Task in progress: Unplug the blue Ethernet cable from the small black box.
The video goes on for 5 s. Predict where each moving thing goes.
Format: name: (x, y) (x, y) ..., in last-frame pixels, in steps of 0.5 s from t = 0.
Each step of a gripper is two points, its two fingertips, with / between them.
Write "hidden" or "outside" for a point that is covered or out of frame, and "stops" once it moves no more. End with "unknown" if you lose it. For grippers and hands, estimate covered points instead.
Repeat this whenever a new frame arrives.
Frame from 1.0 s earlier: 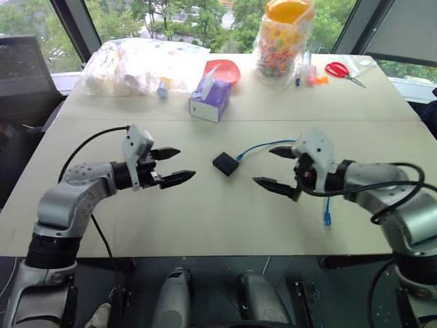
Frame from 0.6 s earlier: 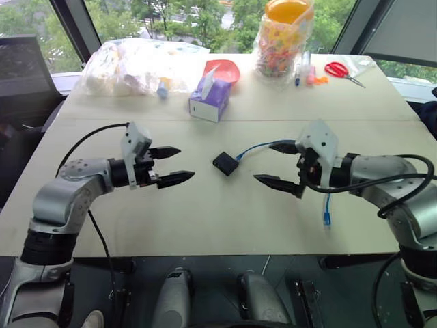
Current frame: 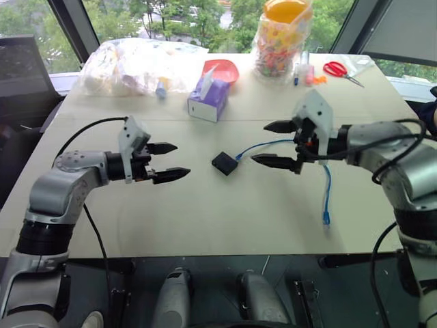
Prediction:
small black box: (225, 164) (225, 164) (221, 163) (215, 162) (228, 149) (224, 138) (218, 137) (213, 139) (206, 141) (199, 140) (196, 140)
blue Ethernet cable: (309, 150) (309, 150) (305, 150) (300, 150) (308, 155) (305, 155) (302, 155) (297, 156) (291, 160) (290, 163) (289, 165)
left gripper: (178, 148)/(191, 170) (176, 149)/(189, 172) (184, 152)/(199, 176) (180, 151)/(197, 174) (188, 135)/(205, 153) (203, 127)/(218, 144) (214, 128)/(225, 143) (213, 134)/(218, 141) (207, 136)/(211, 143) (201, 137)/(204, 143) (199, 137)/(201, 143)
right gripper: (263, 128)/(250, 157) (232, 138)/(236, 165) (233, 156)/(241, 175) (227, 158)/(231, 169) (240, 150)/(240, 154) (237, 138)/(236, 143) (232, 136)/(231, 141) (231, 130)/(229, 144) (230, 124)/(225, 150) (228, 134)/(221, 159) (227, 139)/(221, 158)

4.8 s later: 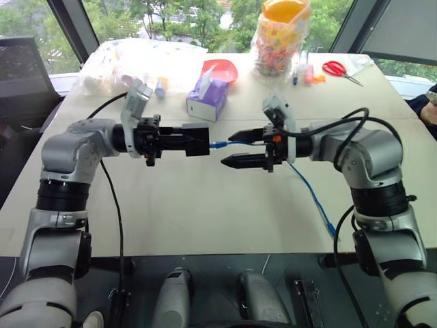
small black box: (196, 140) (196, 139) (197, 140) (198, 141) (199, 141) (197, 141) (196, 144) (206, 151) (211, 155) (210, 158) (210, 160)
blue Ethernet cable: (289, 165) (290, 165) (290, 166) (292, 166) (293, 167) (296, 169) (311, 163) (317, 160) (316, 163) stops
left gripper: (199, 137)/(201, 143) (199, 137)/(201, 143) (200, 137)/(202, 143) (201, 137)/(203, 144) (201, 138)/(203, 145) (200, 138)/(202, 145) (199, 140)/(201, 147) (208, 148)/(211, 156) (212, 151)/(218, 162) (209, 154)/(219, 168) (207, 155)/(219, 174)
right gripper: (227, 138)/(221, 161) (225, 139)/(221, 153) (219, 140)/(214, 155) (216, 142)/(212, 153) (216, 144)/(214, 151) (219, 143)/(218, 147) (236, 132)/(235, 135) (244, 120)/(243, 123) (251, 124)/(245, 129) (270, 133)/(251, 143) (279, 138)/(254, 151)

